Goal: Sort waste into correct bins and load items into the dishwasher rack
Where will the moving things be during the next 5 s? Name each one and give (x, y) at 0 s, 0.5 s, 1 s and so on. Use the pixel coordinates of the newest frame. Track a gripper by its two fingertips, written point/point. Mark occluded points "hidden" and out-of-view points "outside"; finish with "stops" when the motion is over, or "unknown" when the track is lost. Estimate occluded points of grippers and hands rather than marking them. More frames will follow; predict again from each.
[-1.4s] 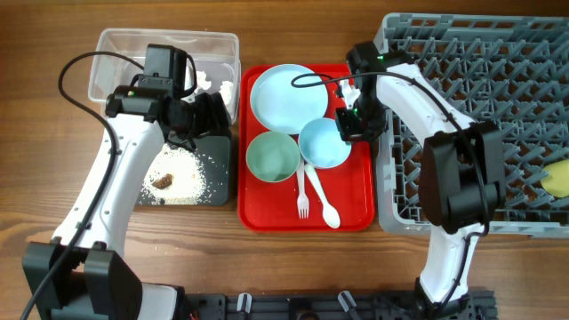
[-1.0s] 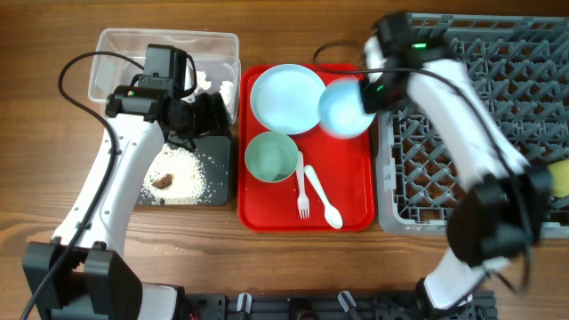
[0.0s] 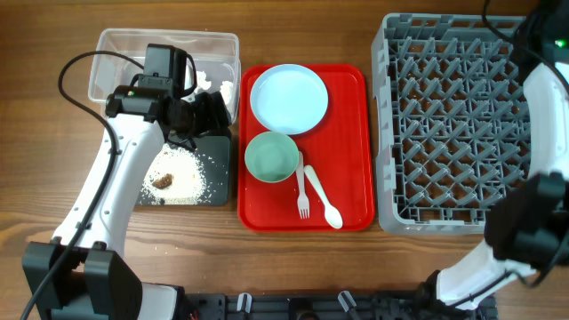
robot's left gripper: (194, 131)/(229, 118) (194, 132)/(229, 118) (194, 132)/(229, 118) (194, 133)/(229, 119) (194, 133)/(229, 119) (194, 133)/(229, 119) (194, 133)/(229, 119) (189, 142)/(224, 128) (155, 158)/(194, 134) stops
robot's right gripper: outside outside outside outside outside (550, 54)/outside (531, 41)/(561, 37) (365, 67)/(397, 59) (294, 131)/(321, 124) (291, 153)/(300, 151) (296, 153)/(297, 153)

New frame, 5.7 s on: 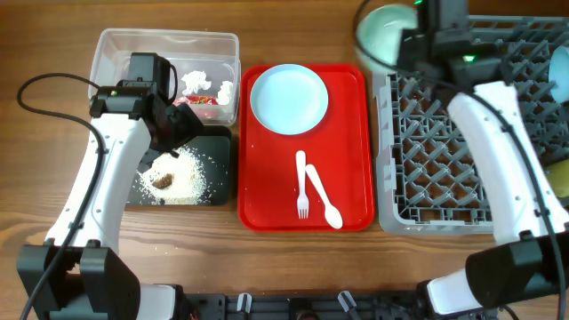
green bowl: (389, 38) (555, 21) (528, 59) (490, 62) hidden hidden (472, 73) (472, 73) hidden hidden hidden
light blue plate: (289, 99) (289, 99) (289, 99) (289, 99) (289, 99) (289, 99) (289, 99) (293, 102) (340, 55) hidden hidden
robot's right gripper: (428, 41)/(429, 41) (567, 22)/(567, 22) (540, 55)/(540, 55) (488, 72)/(501, 69) (439, 63)/(477, 59) (332, 80)/(361, 77) (321, 105)/(338, 107) (330, 109)/(330, 109) (368, 58)/(369, 58) (510, 1)/(511, 1) (483, 39)/(483, 39)

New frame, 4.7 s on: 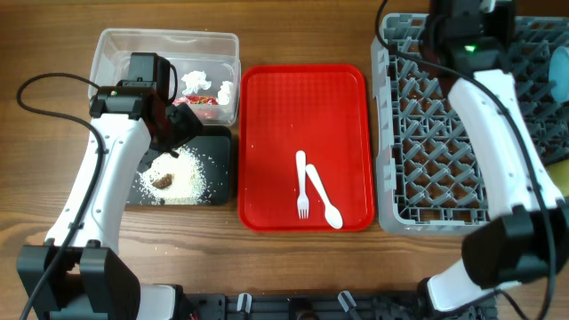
white plastic spoon: (324, 196) (324, 196) (324, 196) (324, 196) (324, 196) (324, 196) (328, 193) (334, 189) (359, 163) (383, 137) (394, 151)
robot's right gripper: (509, 12)/(510, 12) (472, 50)/(472, 50) (449, 48)/(487, 47) (351, 125)/(385, 118) (313, 186)/(341, 175) (319, 202)/(345, 194) (329, 196)/(342, 194) (335, 194)/(339, 194) (338, 194)/(342, 193) (386, 139)/(390, 139) (406, 156)/(411, 156)

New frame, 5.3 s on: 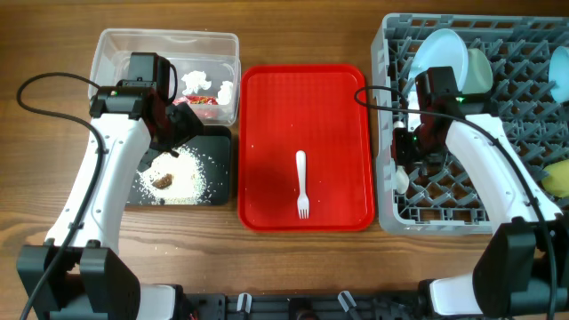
white plastic fork: (302, 185) (302, 185) (302, 185) (312, 183) (338, 155) (397, 137) (402, 164) (406, 167) stops
robot's left gripper: (152, 158)/(191, 132) (152, 158)/(191, 132) (152, 158)/(191, 132) (152, 158)/(191, 132) (152, 158)/(191, 132) (152, 158)/(191, 132) (152, 158)/(191, 132) (171, 149)/(214, 133) (177, 182)/(220, 169) (151, 194)/(198, 184) (148, 201)/(194, 191)
robot's right gripper: (398, 158)/(414, 159) (353, 138)/(379, 134) (300, 178)/(324, 173) (310, 184)/(317, 183) (330, 166)/(333, 165) (405, 134)/(409, 134) (400, 147)/(418, 147) (374, 126)/(417, 125) (391, 138)/(437, 137) (400, 169)/(449, 163) (405, 169)/(456, 166)

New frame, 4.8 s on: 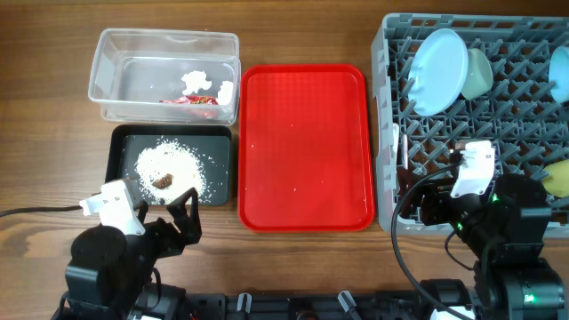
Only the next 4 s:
robot's left gripper: (147, 201)/(194, 191) (148, 201)/(194, 191) (148, 201)/(194, 191) (148, 201)/(194, 191) (148, 201)/(194, 191) (148, 201)/(194, 191) (139, 192)/(180, 177) (147, 175)/(185, 165) (148, 174)/(186, 165)
robot's right gripper: (400, 169)/(448, 164) (415, 153)/(469, 149) (412, 156)/(466, 151) (401, 166)/(453, 158) stops

